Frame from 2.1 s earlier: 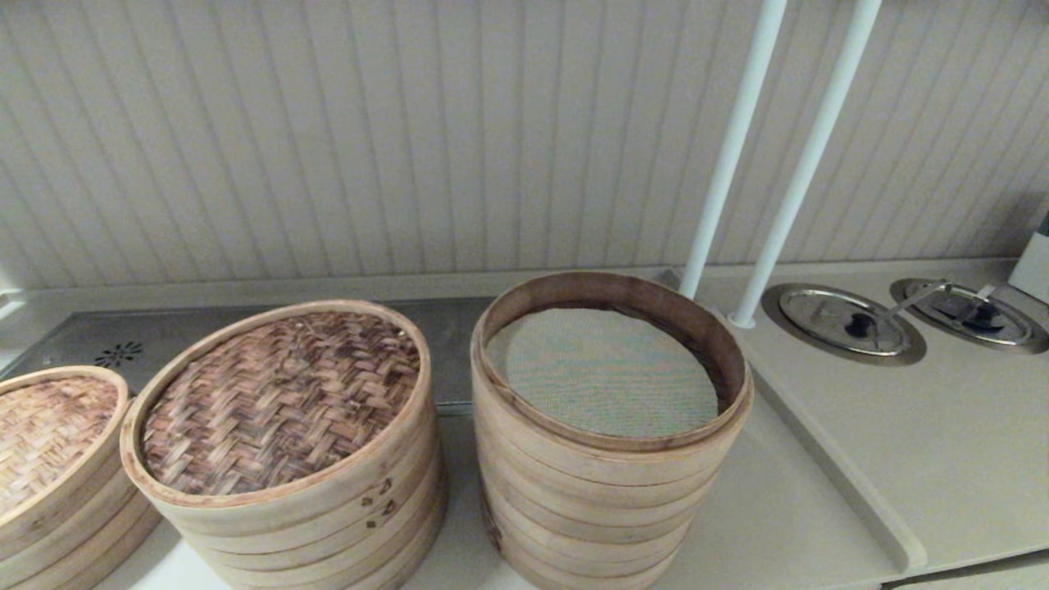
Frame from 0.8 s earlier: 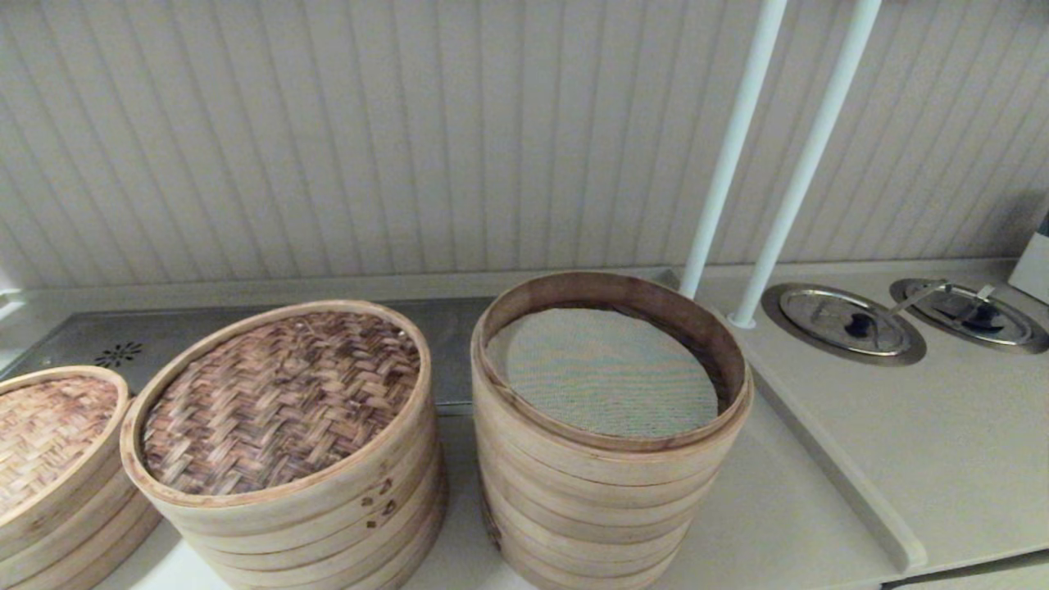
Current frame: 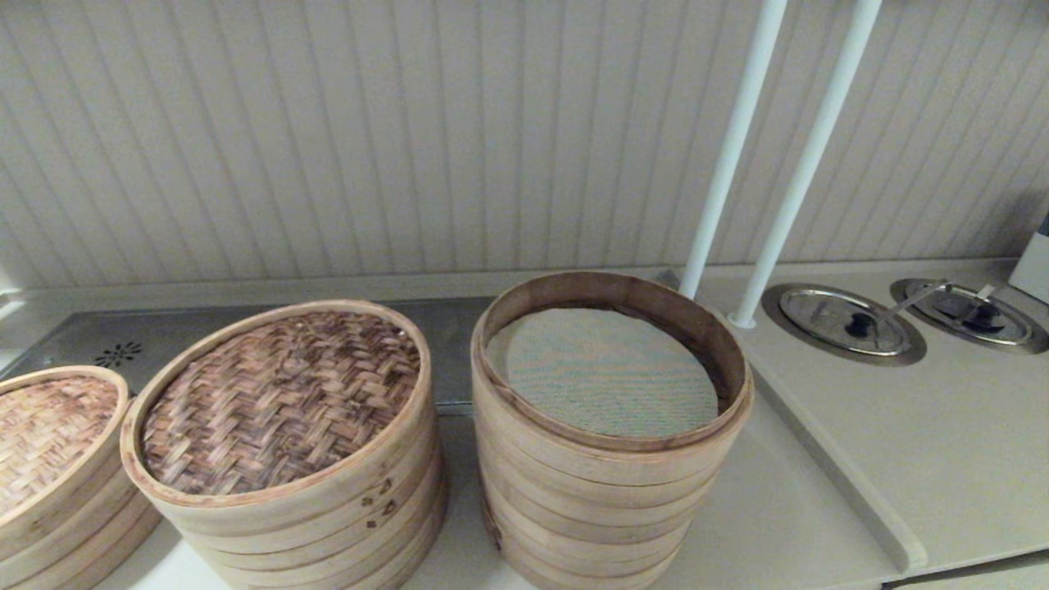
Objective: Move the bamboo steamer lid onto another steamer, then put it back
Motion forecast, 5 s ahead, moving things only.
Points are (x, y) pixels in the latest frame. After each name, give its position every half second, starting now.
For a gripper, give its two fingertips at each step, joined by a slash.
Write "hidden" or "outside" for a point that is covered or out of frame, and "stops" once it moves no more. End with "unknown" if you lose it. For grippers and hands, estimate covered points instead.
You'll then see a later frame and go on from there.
dark woven bamboo steamer lid: (280, 416) (280, 416) (280, 416) (280, 416) (280, 416) (280, 416) (280, 416) (280, 415) (272, 403) (251, 371) (265, 332)
robot's left gripper: outside (95, 346)/(97, 347) (235, 340)/(266, 350) (250, 352)/(313, 375) (252, 349)/(327, 376) (261, 354)/(323, 376) (290, 369)/(291, 369) (285, 369)/(287, 370) (281, 335)/(282, 335) (267, 296)/(268, 296) (283, 245)/(285, 245)

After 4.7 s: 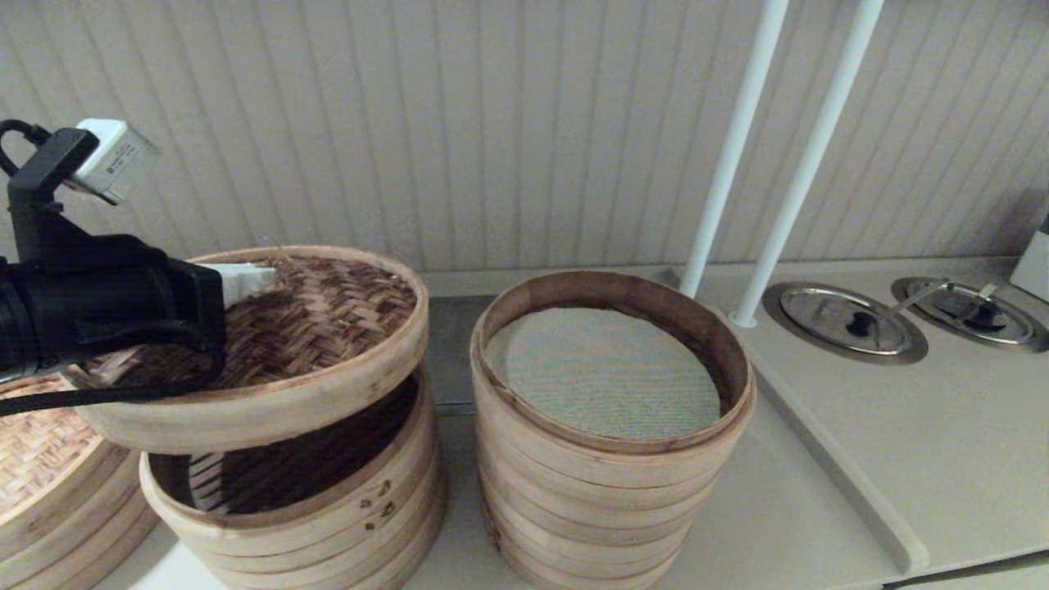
dark woven bamboo steamer lid: (249, 351) (285, 316) (405, 280) (556, 313) (611, 332) (618, 342) (620, 352) stops
robot's left gripper: (269, 271)/(270, 271) (311, 219)/(313, 220) (422, 186)/(424, 187) (565, 219)/(567, 220) (622, 251)/(624, 252) (619, 281)/(621, 282) (619, 285)/(621, 286) (620, 287)/(621, 287) (596, 265)/(649, 290) (554, 213)/(646, 250) (440, 200)/(526, 232)

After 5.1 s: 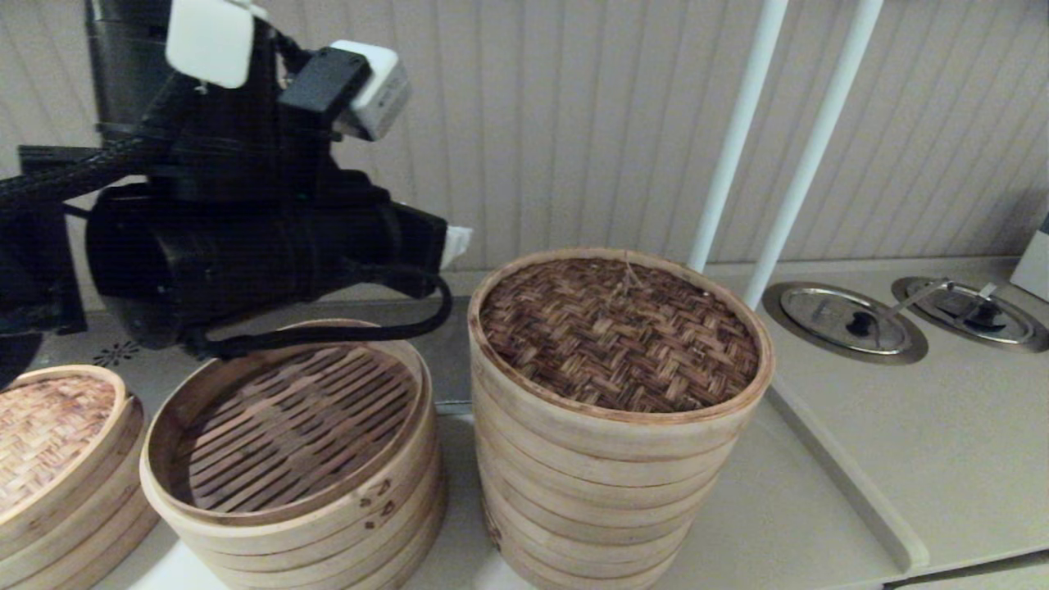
robot's left gripper: (404, 207)/(469, 230) (293, 265)/(295, 266) (157, 366)/(159, 366) (56, 525)/(59, 525) outside outside outside outside stops

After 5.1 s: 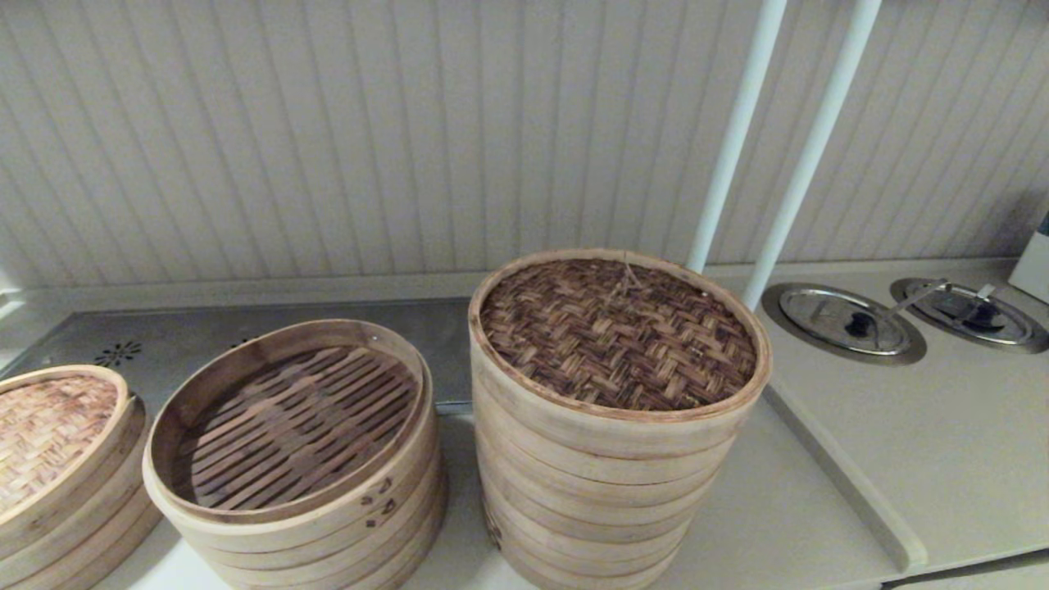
robot's left gripper: outside outside outside (97, 168)/(99, 168) (450, 226)/(459, 228) (544, 240)/(611, 259) (564, 240)/(646, 282) (573, 255)/(659, 303) (590, 273)/(644, 304) (612, 286)/(614, 287) (607, 271)/(608, 272)

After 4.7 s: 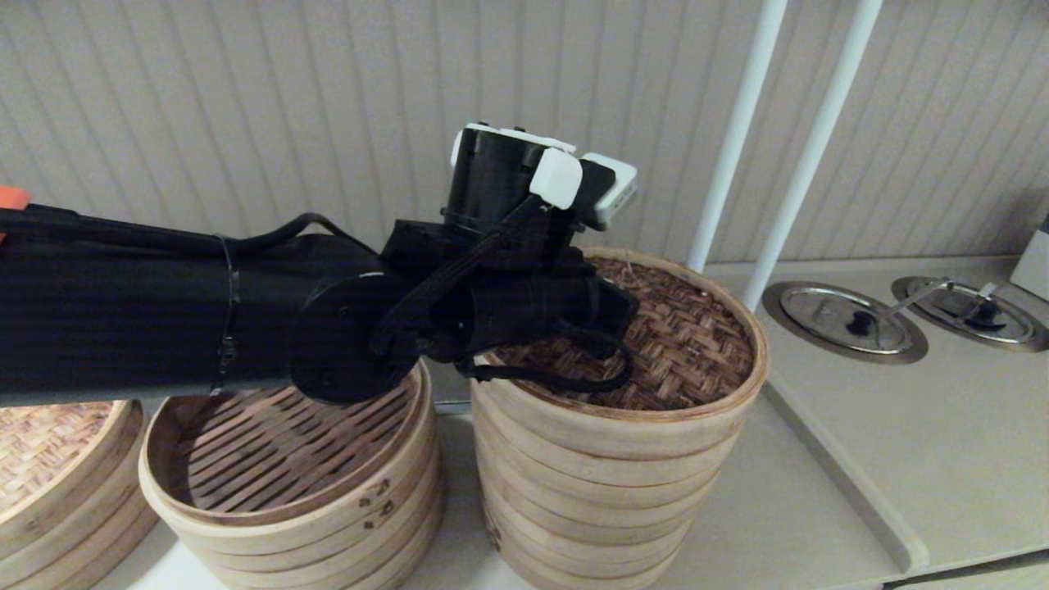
dark woven bamboo steamer lid: (616, 352) (612, 334) (605, 319) (565, 308) (469, 306) (346, 329) (278, 375) (265, 406) (274, 409) stops
robot's left gripper: (611, 285)/(612, 285) (607, 262)/(608, 263) (607, 247)/(608, 247) (578, 227)/(579, 228) (481, 225)/(482, 226) (352, 254)/(354, 254) (282, 296)/(283, 296) (262, 325)/(263, 325) (279, 335)/(281, 336) (295, 350)/(297, 350) (300, 352)/(301, 352)

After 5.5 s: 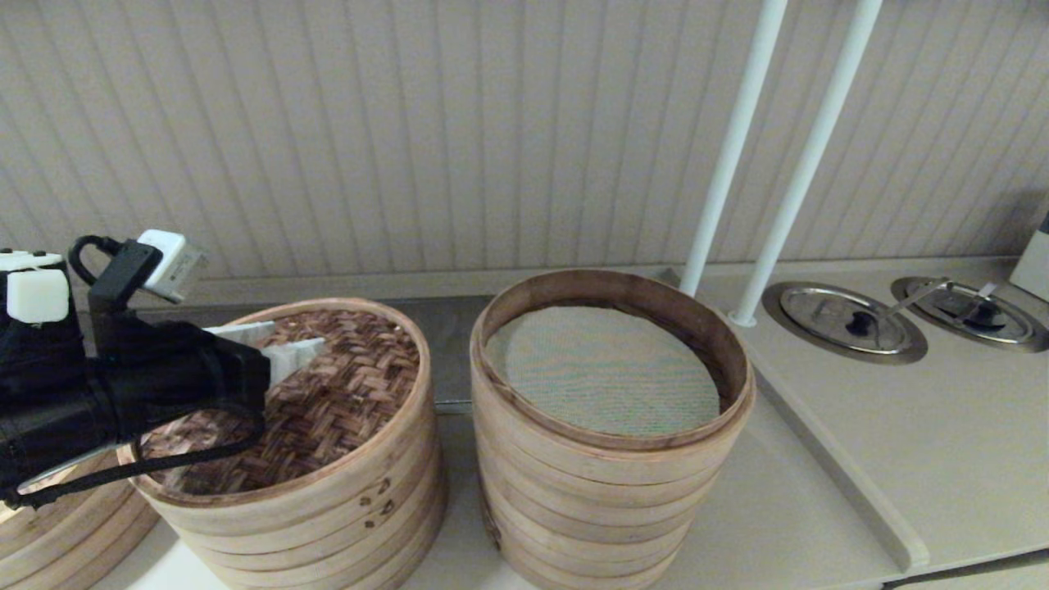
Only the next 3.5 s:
robot's left gripper: (270, 327)/(318, 339) (179, 303)/(236, 316) (61, 439)/(64, 439) outside outside stops

